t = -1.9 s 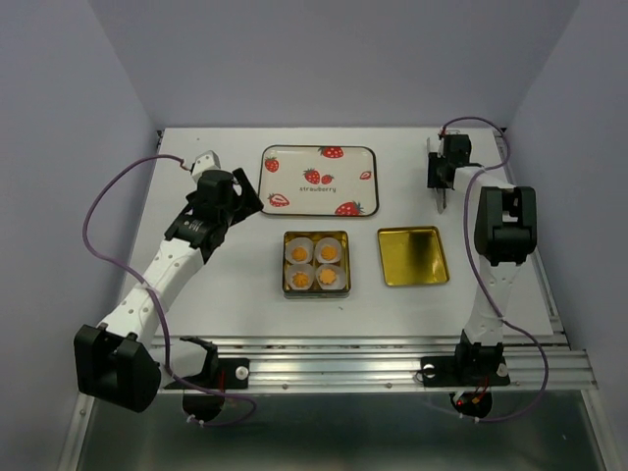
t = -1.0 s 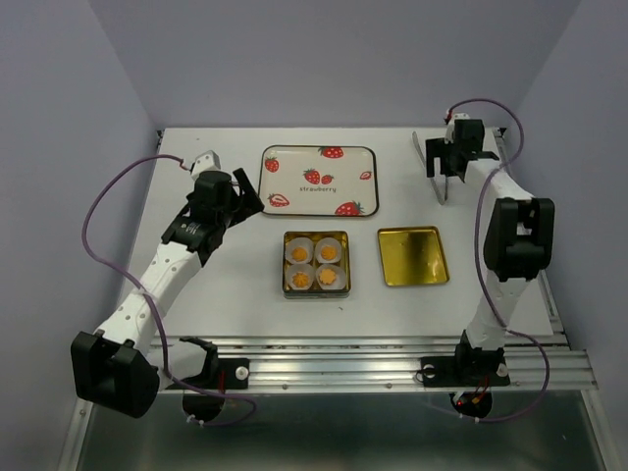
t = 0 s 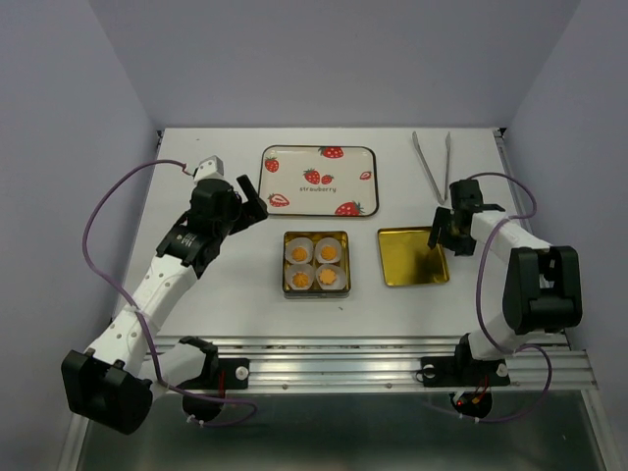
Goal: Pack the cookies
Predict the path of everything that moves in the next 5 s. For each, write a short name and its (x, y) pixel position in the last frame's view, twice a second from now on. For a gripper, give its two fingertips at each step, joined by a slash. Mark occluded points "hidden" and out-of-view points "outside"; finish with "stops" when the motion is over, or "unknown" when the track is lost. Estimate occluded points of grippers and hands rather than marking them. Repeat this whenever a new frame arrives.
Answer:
square tin lid: (413, 256) (416, 256) (408, 246) (411, 241) (406, 215) (398, 207) (393, 210) (392, 209) (378, 201) (350, 192) (317, 179)
robot's left gripper: (234, 216)/(264, 204) (235, 219)/(265, 207) (235, 219)/(266, 207) (238, 221)/(269, 209) (278, 208)/(305, 207) (346, 214)/(368, 220) (371, 205)/(380, 206) (375, 201)/(378, 201) (362, 195)/(366, 193) (337, 191)/(340, 188) (301, 178)/(303, 173)
robot's right gripper: (435, 248)/(457, 254) (439, 252)/(449, 255) (441, 252)/(441, 253) (444, 244)/(444, 244) (445, 209)/(445, 209) (431, 203)/(431, 203) (425, 205)/(425, 205) (423, 204)/(427, 204) (420, 190)/(443, 190) (414, 177)/(440, 149) (342, 222)/(348, 177)

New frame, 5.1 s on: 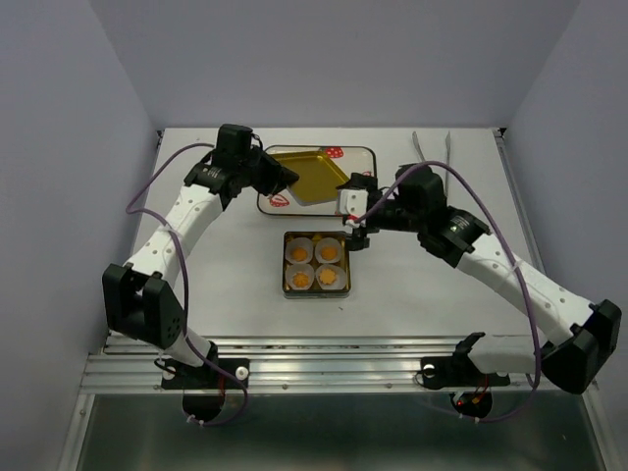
square tin lid: (310, 177) (306, 182) (303, 183) (307, 184) (310, 189) (312, 179) (334, 189) (341, 221) (345, 237) (343, 249) (342, 252)
robot's left gripper: (295, 180)/(297, 175) (291, 185)/(293, 180) (287, 187)/(290, 183) (287, 189)/(289, 184) (284, 196)/(297, 168) (273, 182)/(290, 154) (227, 165)/(248, 143) (245, 211)/(268, 196) (262, 236)/(284, 224) (272, 243)/(293, 232) (274, 249)/(295, 237)
robot's right gripper: (332, 230)/(336, 188) (318, 221)/(322, 185) (309, 212)/(312, 186) (308, 199)/(308, 193) (308, 203)/(308, 198) (315, 197)/(316, 192) (333, 193)/(336, 190) (343, 218)/(344, 218) (349, 232)/(351, 233) (347, 240)/(347, 241) (349, 246)/(349, 247)

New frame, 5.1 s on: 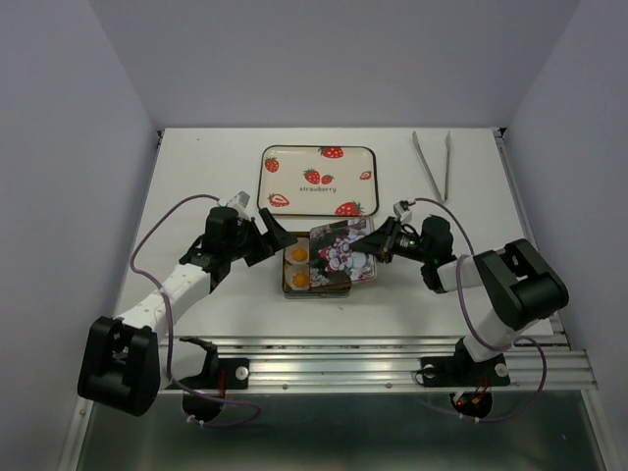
square tin lid: (342, 252) (341, 254) (342, 255) (344, 255) (344, 255) (337, 258) (330, 259) (326, 258) (322, 260) stops
robot's left gripper: (274, 250)/(296, 239) (276, 251)/(298, 240) (276, 252)/(298, 241) (276, 252)/(298, 241) (276, 257)/(297, 246) (276, 260)/(297, 248) (280, 262)/(300, 250) (282, 262)/(302, 249) (283, 262)/(303, 250) (282, 265)/(302, 252) (276, 268)/(297, 256)
robot's right gripper: (349, 245)/(350, 247) (349, 248)/(350, 250) (350, 248)/(351, 253) (352, 248)/(356, 254) (353, 249)/(359, 255) (346, 252)/(354, 259) (338, 256)/(349, 263) (332, 255)/(346, 262) (325, 257)/(347, 263) (321, 261)/(348, 264) (325, 254)/(353, 256)

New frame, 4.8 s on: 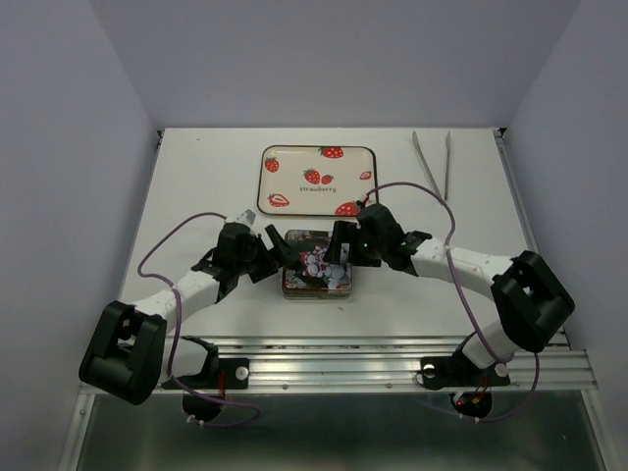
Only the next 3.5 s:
robot's left gripper: (278, 268)/(299, 255) (274, 266)/(290, 256) (276, 264)/(288, 257) (278, 262)/(289, 255) (272, 226)/(285, 219) (292, 234)/(297, 232) (289, 236)/(301, 231) (204, 207)/(232, 184)
robot's right gripper: (325, 257)/(352, 259) (333, 243)/(362, 244) (333, 250)/(350, 249) (336, 250)/(342, 250) (332, 230)/(339, 229) (332, 241)/(337, 240) (334, 235)/(345, 235) (385, 193)/(418, 201)

